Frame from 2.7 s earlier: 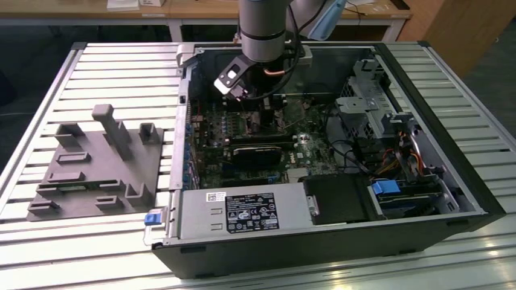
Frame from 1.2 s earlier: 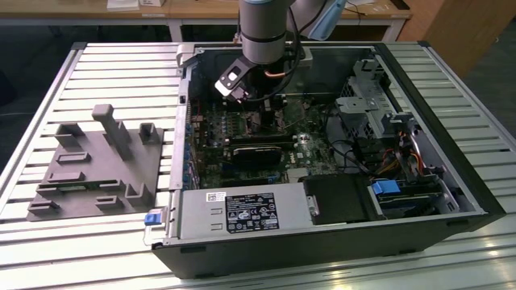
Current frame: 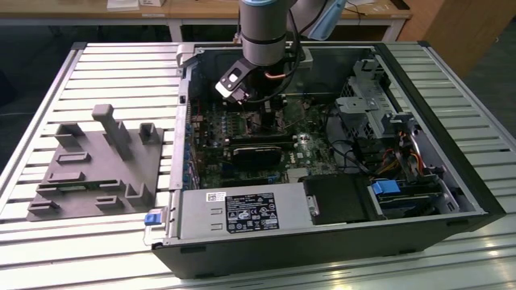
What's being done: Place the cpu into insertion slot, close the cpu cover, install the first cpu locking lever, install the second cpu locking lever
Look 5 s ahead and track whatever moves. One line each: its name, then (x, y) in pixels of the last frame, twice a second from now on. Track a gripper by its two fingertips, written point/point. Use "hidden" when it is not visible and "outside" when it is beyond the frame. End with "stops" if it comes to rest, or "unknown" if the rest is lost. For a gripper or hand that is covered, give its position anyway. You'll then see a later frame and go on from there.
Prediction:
gripper: (266, 134)/(263, 120) (266, 134)/(264, 120) (266, 135)/(263, 118) (266, 135)/(263, 118) (266, 135)/(263, 118) (266, 133)/(264, 117) (266, 130)/(264, 119) (266, 128)/(265, 121) (265, 124)/(265, 123) stops

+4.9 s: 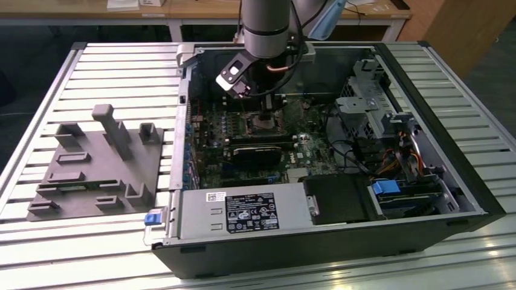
gripper: (265, 123)/(265, 123) (265, 122)/(265, 122) (265, 121)/(265, 121) (266, 120)/(266, 120) (266, 118)/(266, 117) (266, 114)/(266, 113) (267, 107)/(267, 107) (267, 108)/(267, 108) (270, 109)/(270, 109) (276, 109)/(276, 109) (278, 109)/(278, 109)

